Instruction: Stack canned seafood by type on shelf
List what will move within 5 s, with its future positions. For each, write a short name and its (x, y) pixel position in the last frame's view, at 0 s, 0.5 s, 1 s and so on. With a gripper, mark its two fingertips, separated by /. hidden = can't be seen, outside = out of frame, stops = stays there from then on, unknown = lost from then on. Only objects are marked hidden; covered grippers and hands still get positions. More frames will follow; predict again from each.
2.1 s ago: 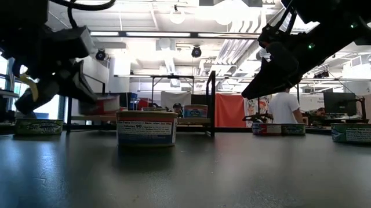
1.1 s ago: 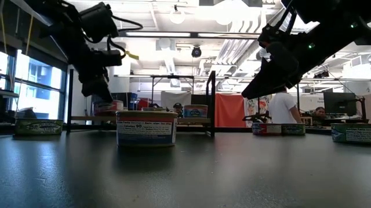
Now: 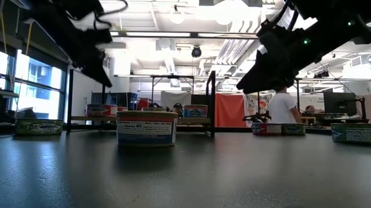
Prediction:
green seafood can: (293, 129) (293, 129) (293, 129) (293, 129) (293, 129) (293, 129) (293, 129) (301, 130) (292, 124) (241, 119) (205, 118)
left gripper: (109, 87)/(112, 86) (108, 70)/(112, 68) (110, 54)/(113, 50) (110, 45)/(114, 40) (114, 49)/(118, 45) (116, 52)/(120, 48) (117, 53)/(120, 48) (117, 53)/(120, 48) (117, 53)/(120, 48) (120, 59)/(123, 55) (122, 64)/(125, 60)
right gripper: (239, 90)/(237, 86) (237, 76)/(232, 68) (237, 69)/(234, 61) (257, 78)/(254, 75) (303, 104)/(299, 103) (292, 118)/(288, 116) (290, 129)/(287, 125) (301, 130)/(299, 127) (290, 128)/(288, 123) (245, 100)/(242, 96) (213, 90)/(211, 87)

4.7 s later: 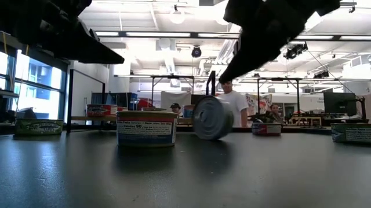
green seafood can: (213, 118) (199, 118) (186, 118) (172, 118) (169, 118) (164, 117) (156, 116) (144, 113) (135, 105) (135, 97) (135, 97)
left gripper: (122, 64)/(125, 59) (122, 65)/(125, 61) (122, 67)/(125, 62) (122, 68)/(125, 64) (122, 69)/(125, 65) (122, 77)/(125, 72) (121, 83)/(124, 78) (119, 72)/(122, 67) (121, 65)/(126, 60) (131, 78)/(136, 71) (135, 90)/(139, 83)
right gripper: (222, 83)/(219, 80) (208, 95)/(205, 92) (193, 107)/(191, 103) (179, 119)/(177, 114) (175, 103)/(172, 98) (177, 106)/(170, 94) (162, 113)/(154, 101) (147, 112)/(145, 104) (138, 103)/(142, 99) (139, 95)/(144, 92) (139, 95)/(144, 92)

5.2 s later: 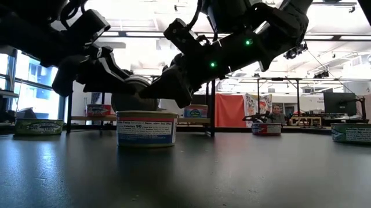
green seafood can: (135, 96) (141, 85) (143, 94) (144, 103) (146, 109) (146, 111) stops
left gripper: (136, 91)/(138, 85) (136, 81)/(142, 73) (139, 93)/(143, 85) (142, 105)/(145, 96) (147, 108)/(150, 105) (150, 101)/(153, 98) (146, 105)/(150, 103) (124, 111)/(138, 111) (98, 117)/(123, 120) (83, 124)/(115, 125) (113, 133)/(135, 117)
right gripper: (139, 95)/(144, 92) (189, 72)/(186, 69) (192, 79)/(189, 75) (195, 85)/(192, 82) (192, 88)/(189, 85) (176, 84)/(173, 80) (174, 80)/(171, 76) (180, 92)/(177, 88) (188, 108)/(185, 104) (190, 118)/(186, 114) (166, 105)/(162, 101)

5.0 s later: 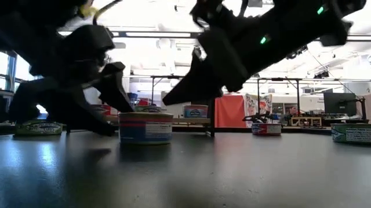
blue and pink seafood can: (146, 128) (151, 128) (163, 129) (152, 124) (150, 128) (154, 128) (143, 128) (132, 128) (134, 128) (140, 128) (148, 119)
left gripper: (113, 133)/(135, 117) (107, 108)/(137, 93) (141, 128)/(155, 117) (146, 108)/(150, 104) (144, 103)/(149, 98) (140, 122)/(151, 113) (144, 108)/(152, 101) (148, 94)/(152, 89) (134, 112)/(143, 106) (131, 121)/(140, 113) (142, 101)/(148, 96)
right gripper: (166, 105)/(162, 101) (169, 109)/(167, 106) (148, 77)/(145, 73) (161, 109)/(157, 101) (160, 125)/(160, 106) (163, 111)/(166, 92) (163, 114)/(165, 93) (163, 116)/(163, 94) (161, 116)/(164, 96) (158, 119)/(161, 101) (161, 115)/(160, 89)

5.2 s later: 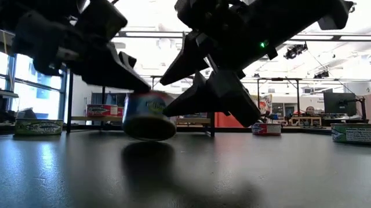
blue and pink seafood can: (150, 116) (148, 108) (158, 98) (165, 71) (179, 102) (183, 107) (185, 110) (186, 110) (191, 110) (194, 110) (194, 110)
left gripper: (146, 93)/(151, 88) (150, 79)/(154, 75) (142, 75)/(145, 71) (113, 76)/(117, 73) (112, 72)/(115, 68) stops
right gripper: (163, 113)/(161, 83) (162, 110)/(162, 83) (167, 102)/(170, 80) (167, 72)/(165, 61) (180, 106)/(176, 97) (187, 105)/(177, 96) (185, 96)/(173, 84) (178, 96)/(181, 92) (189, 103)/(191, 100) (186, 95)/(188, 91) (189, 101)/(191, 98)

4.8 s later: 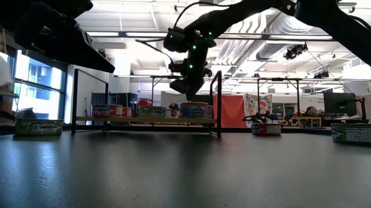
right gripper: (189, 101)/(191, 97) (188, 103)/(191, 100) (185, 101)/(188, 96) (188, 103)/(191, 100) (191, 105)/(194, 101) (186, 104)/(190, 101) (185, 101)/(189, 98) (186, 98)/(189, 94) (182, 89)/(184, 85) (190, 99)/(192, 95) (197, 105)/(200, 102)

